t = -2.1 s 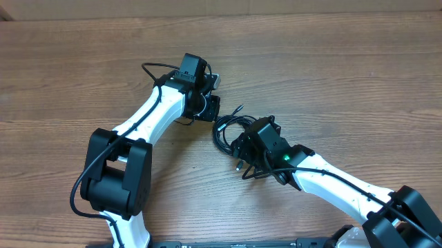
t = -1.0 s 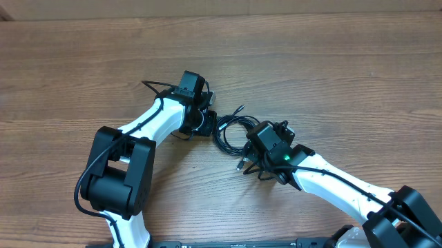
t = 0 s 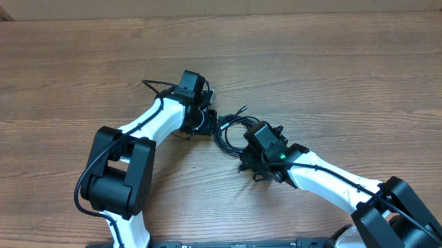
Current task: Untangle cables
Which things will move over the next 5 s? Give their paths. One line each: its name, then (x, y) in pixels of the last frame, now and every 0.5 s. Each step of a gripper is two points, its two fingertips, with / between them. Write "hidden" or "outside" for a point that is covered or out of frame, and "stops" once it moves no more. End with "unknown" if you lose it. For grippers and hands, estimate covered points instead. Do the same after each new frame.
black cable bundle: (236, 135) (236, 135) (236, 135) (236, 135) (235, 135) (235, 135) (235, 135) (236, 131) (238, 127) (241, 125) (244, 124)
robot's left gripper: (209, 129)/(214, 129) (209, 129)/(214, 129) (209, 129)/(214, 129) (209, 129)/(214, 129) (209, 129)/(214, 129) (209, 129)/(214, 129) (209, 130)/(213, 130) (209, 130)/(214, 130) (209, 130)/(214, 130) (207, 129)/(216, 129) (210, 121)/(221, 122)
robot's right gripper: (248, 159)/(249, 159) (248, 160)/(248, 160) (241, 158)/(241, 158) (233, 156)/(239, 159) (232, 156)/(240, 159) (234, 154)/(241, 158) (233, 161)/(233, 161) (228, 156)/(228, 156) (239, 127)/(239, 127) (241, 129)/(241, 129) (240, 153)/(240, 153)

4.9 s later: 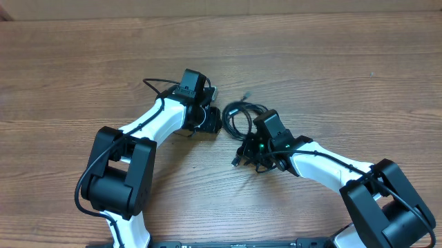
black cable bundle: (244, 124) (243, 128) (242, 133) (242, 133) (242, 132) (242, 132) (244, 131) (246, 130) (254, 139) (252, 143) (244, 141)
robot's left gripper: (209, 124)/(221, 124) (219, 118)/(230, 117) (225, 121)/(232, 121) (224, 121)/(232, 121) (224, 122)/(233, 122) (222, 121)/(235, 123) (224, 122)/(232, 123) (228, 122)/(229, 122) (241, 126)/(241, 126) (245, 131)/(246, 132) (236, 126)/(236, 126)
robot's right gripper: (240, 153)/(240, 153) (233, 158)/(233, 158) (229, 160)/(230, 160) (228, 160)/(230, 161) (223, 158)/(235, 163) (219, 156)/(239, 163) (234, 143)/(251, 153) (248, 133)/(258, 140) (255, 125)/(262, 131) (259, 135)/(265, 141) (252, 125)/(257, 133)

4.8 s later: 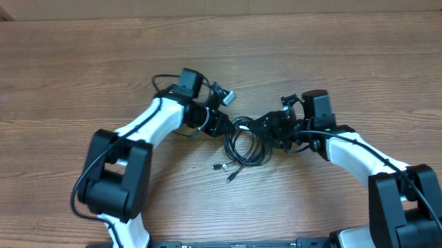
black cable bundle: (246, 143) (242, 139) (238, 136) (235, 131) (235, 130) (235, 130) (235, 129) (234, 127) (232, 126) stops
robot's left gripper: (235, 130)/(235, 130) (235, 126)/(235, 126) (229, 120)/(229, 120) (224, 115)/(224, 115) (224, 115)/(224, 115) (224, 115)/(224, 115) (224, 115)/(224, 115) (224, 115)/(224, 115) (220, 113)/(220, 113) (212, 110)/(212, 110) (218, 111)/(218, 112)
robot's right gripper: (250, 127)/(256, 133) (250, 129)/(255, 134) (251, 134)/(255, 139) (261, 128)/(273, 133) (259, 131)/(275, 131) (259, 132)/(275, 131) (255, 136)/(272, 135) (251, 128)/(268, 127) (287, 136)/(307, 140) (270, 132)/(293, 135) (250, 130)/(271, 128)

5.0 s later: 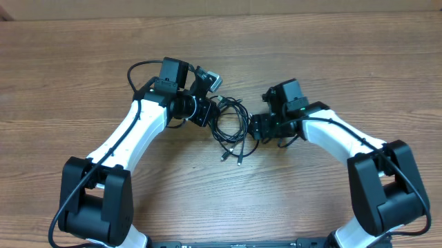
robot's left gripper: (218, 111)/(218, 112) (219, 112)/(219, 112) (219, 112)/(219, 112) (219, 112)/(219, 112) (219, 112)/(219, 112) (207, 109)/(207, 109) (205, 108)/(205, 108) (205, 108)/(205, 108) (205, 108)/(205, 108) (205, 108)/(205, 108) (212, 110)/(212, 110)
robot's right gripper: (250, 130)/(271, 128) (250, 124)/(274, 123) (246, 125)/(269, 123) (252, 124)/(275, 123) (266, 126)/(291, 130) (302, 125)/(326, 139) (301, 124)/(327, 140) (294, 125)/(321, 141) (289, 131)/(318, 145) (276, 128)/(304, 141) (275, 128)/(303, 141)

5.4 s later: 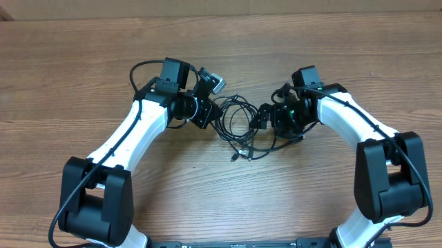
robot's right gripper: (251, 126)/(275, 134) (248, 130)/(261, 133) (244, 135)/(249, 136) (248, 135)/(248, 135) (245, 134)/(254, 137) (243, 136)/(247, 137) (244, 142)/(252, 145) (240, 144)/(249, 146) (237, 142)/(244, 143) (240, 145)/(243, 146) (238, 134)/(238, 134)

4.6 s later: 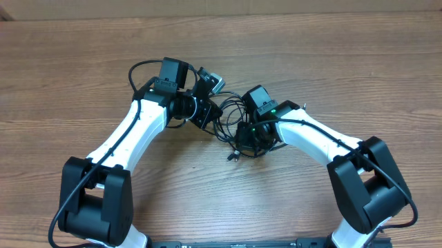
robot's right gripper: (241, 146)/(241, 146) (240, 127)/(240, 127) (247, 113)/(247, 113) (246, 114)/(249, 115) (237, 117)/(253, 121) (249, 126)/(261, 131) (242, 141)/(249, 143) (246, 142)/(249, 143) (246, 141)/(249, 142) stops

